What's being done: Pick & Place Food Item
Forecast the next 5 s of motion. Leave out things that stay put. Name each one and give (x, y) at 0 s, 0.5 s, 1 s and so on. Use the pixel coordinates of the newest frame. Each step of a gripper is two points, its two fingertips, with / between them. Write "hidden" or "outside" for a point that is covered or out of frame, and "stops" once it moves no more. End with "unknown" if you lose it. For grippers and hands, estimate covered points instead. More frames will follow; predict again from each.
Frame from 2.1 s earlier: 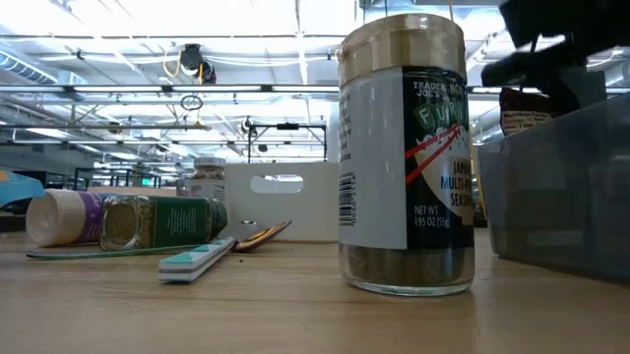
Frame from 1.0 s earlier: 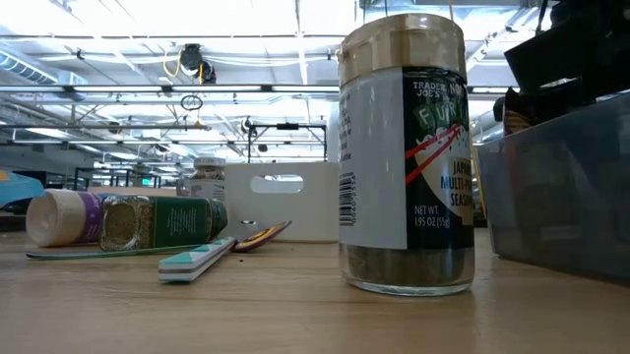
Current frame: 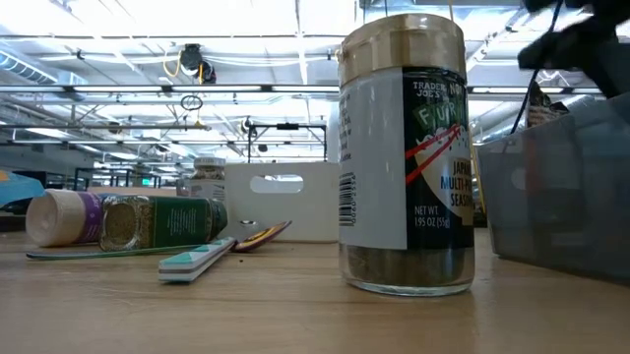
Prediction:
robot's left gripper: outside outside outside outside outside outside (197, 21)/outside outside outside outside outside
robot's right gripper: outside (495, 12)/(495, 38) outside/(425, 1) outside/(414, 15) (538, 43)/(559, 64) outside outside outside outside outside outside

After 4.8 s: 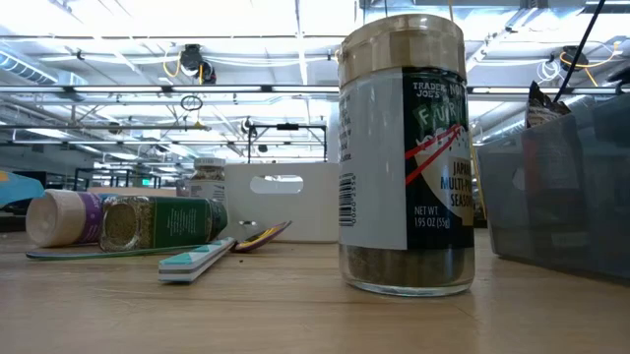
yellow ramen packet: hidden hidden hidden (526, 68) (463, 3) hidden hidden hidden hidden hidden hidden
robot's right gripper: outside outside (600, 109)/(600, 109) (521, 56)/(521, 56) outside outside outside outside outside outside outside

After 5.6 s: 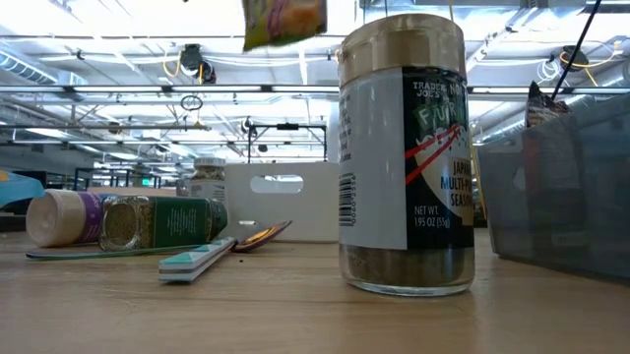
yellow ramen packet: (283, 5) (241, 88) (224, 114) (224, 128) (232, 143) (240, 158) (235, 176) (234, 180) (232, 181) hidden hidden
robot's left gripper: outside (247, 50)/(247, 50) (235, 87)/(235, 87) (243, 92)/(243, 92) (241, 121)/(241, 121) (250, 137)/(250, 137) (241, 151)/(241, 151) (242, 153)/(242, 153) (240, 154)/(240, 154) (238, 156)/(240, 154) (234, 120)/(239, 117)
robot's right gripper: outside outside outside outside outside outside outside outside/(376, 3) stops

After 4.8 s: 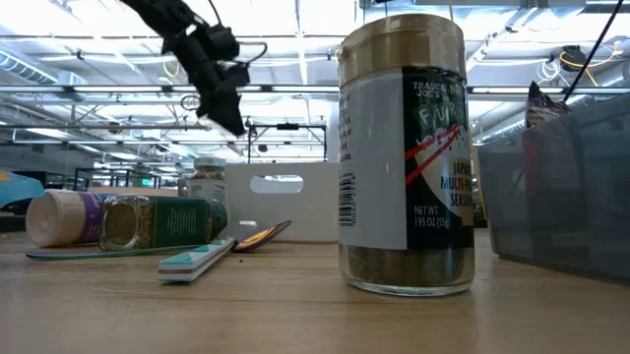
robot's left gripper: (242, 136)/(246, 133) (192, 92)/(196, 86) (166, 53)/(171, 41) (150, 83)/(154, 65) (151, 107)/(153, 88) (161, 125)/(166, 109) (153, 163)/(166, 136) (138, 160)/(150, 115) (110, 166)/(131, 122) (41, 153)/(66, 119) (18, 184)/(48, 165)
robot's right gripper: (370, 3)/(376, 7) (370, 3)/(377, 7) (357, 15)/(366, 22) (351, 1)/(360, 14) outside/(359, 10) (350, 0)/(359, 14) outside/(356, 12) (348, 2)/(357, 16) (347, 2)/(356, 17) (348, 8)/(356, 22) (349, 15)/(357, 29)

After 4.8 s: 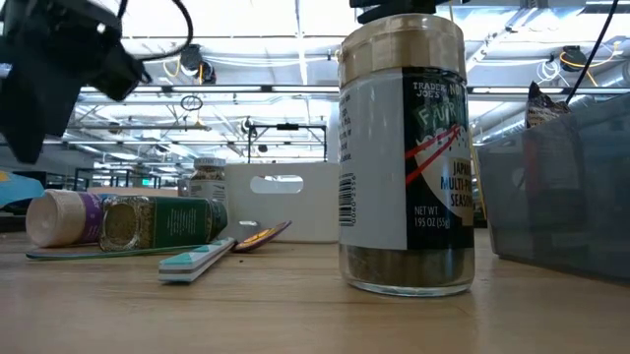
purple-label spice bottle: (87, 217) (87, 217) (87, 217) (87, 217) (87, 217) (87, 217) (87, 217) (89, 217) (103, 186) (182, 81) (241, 15)
robot's left gripper: (26, 162)/(52, 137) (33, 188)/(73, 172) (34, 214)/(75, 205) (49, 221)/(89, 214) (45, 222)/(82, 215) (28, 245)/(68, 241) (34, 244)/(76, 241) (42, 244)/(69, 242) (43, 208)/(64, 208) (183, 90)/(195, 65) (241, 59)/(243, 23)
robot's right gripper: (349, 14)/(357, 27) (350, 20)/(358, 33) (350, 20)/(358, 33) (350, 20)/(358, 34) (350, 21)/(358, 34) (351, 23)/(359, 36) (351, 25)/(359, 37) (351, 25)/(359, 37) (351, 24)/(359, 37) outside/(349, 16) outside/(327, 9)

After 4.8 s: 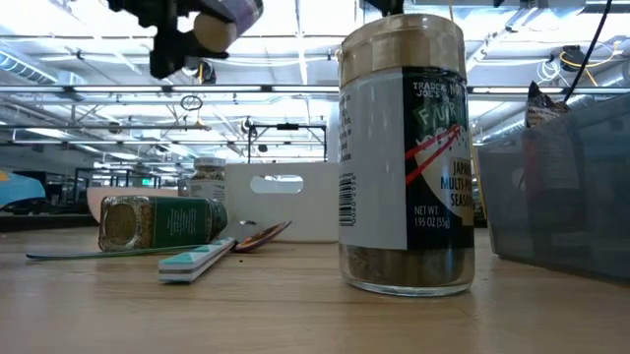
purple-label spice bottle: (229, 19) (258, 10) (290, 1) (305, 3) (307, 1) (305, 1) (304, 1) (304, 2) (305, 3) (319, 5) (338, 2)
robot's left gripper: (229, 52)/(233, 19) (244, 45)/(241, 6) (270, 30)/outside (283, 33)/outside (285, 29)/outside (281, 30)/outside (281, 30)/outside (281, 31)/outside (284, 34)/outside (280, 18)/outside outside
robot's right gripper: outside outside/(329, 13) outside/(332, 15) outside/(332, 24) outside/(324, 32) outside/(320, 16) outside/(322, 20) outside/(322, 16) outside/(323, 15) outside/(330, 14) outside/(361, 9)

